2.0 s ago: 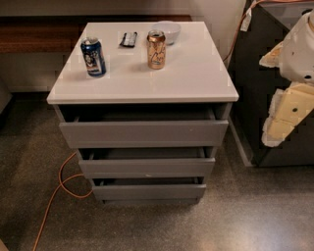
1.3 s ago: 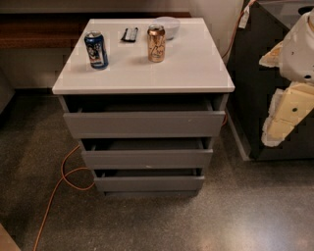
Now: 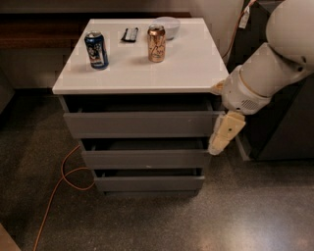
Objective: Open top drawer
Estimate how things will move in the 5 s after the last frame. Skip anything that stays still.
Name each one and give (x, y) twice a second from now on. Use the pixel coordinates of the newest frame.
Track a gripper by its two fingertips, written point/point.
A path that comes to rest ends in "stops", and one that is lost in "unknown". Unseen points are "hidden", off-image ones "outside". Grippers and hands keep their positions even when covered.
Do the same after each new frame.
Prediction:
robot gripper: (210, 90)/(212, 153) (199, 96)/(202, 154) (189, 100)/(192, 155) (180, 104)/(185, 155) (178, 103)/(183, 151) (174, 100)/(181, 148) (171, 101)/(179, 145) (169, 104)/(176, 138) (169, 111)/(171, 126) (169, 115)/(171, 130) (168, 119)/(169, 134)

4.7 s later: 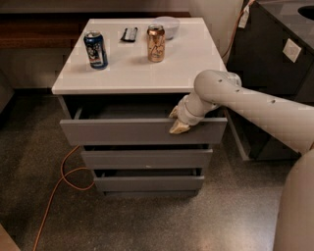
gray top drawer: (144, 120) (143, 122) (143, 123) (143, 123) (143, 123) (143, 123) (144, 124) (144, 125) (143, 125) stops
robot gripper: (169, 117)/(171, 132) (168, 120)/(169, 135) (167, 121)/(168, 136) (167, 121)/(168, 136) (166, 121)/(167, 136) (166, 122)/(167, 137) (165, 123)/(166, 137) (165, 124)/(166, 138) (164, 125)/(166, 139) (163, 126)/(165, 141) (162, 127)/(164, 146)

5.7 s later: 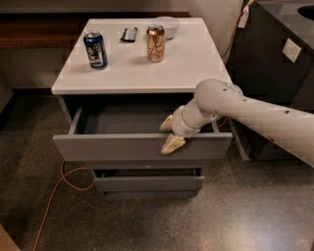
gray top drawer: (144, 129) (144, 129) (144, 129) (144, 129) (144, 129) (144, 129) (144, 129) (144, 130) (144, 132) (144, 134) (144, 135)
robot gripper: (160, 129)/(163, 152) (160, 114)/(161, 163) (158, 114)/(158, 156) (161, 119)/(161, 136) (165, 119)/(166, 122) (163, 122)/(164, 125) (162, 125)/(163, 128) (159, 129)/(160, 132) (156, 133)/(158, 136) (154, 136)/(155, 139) (151, 140)/(152, 142)

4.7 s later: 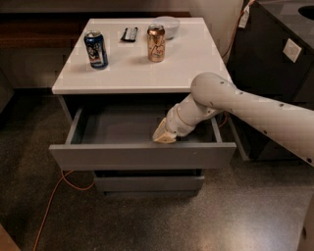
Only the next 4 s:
gray top drawer: (144, 134) (143, 136) (143, 138) (143, 140) (143, 142) (143, 144) (143, 147) stops
robot gripper: (153, 137)/(154, 140) (150, 141)/(151, 143) (147, 144)/(149, 147) (145, 148)/(146, 151) (143, 151)/(144, 155) (141, 155)/(142, 159) (139, 159)/(140, 163) stops

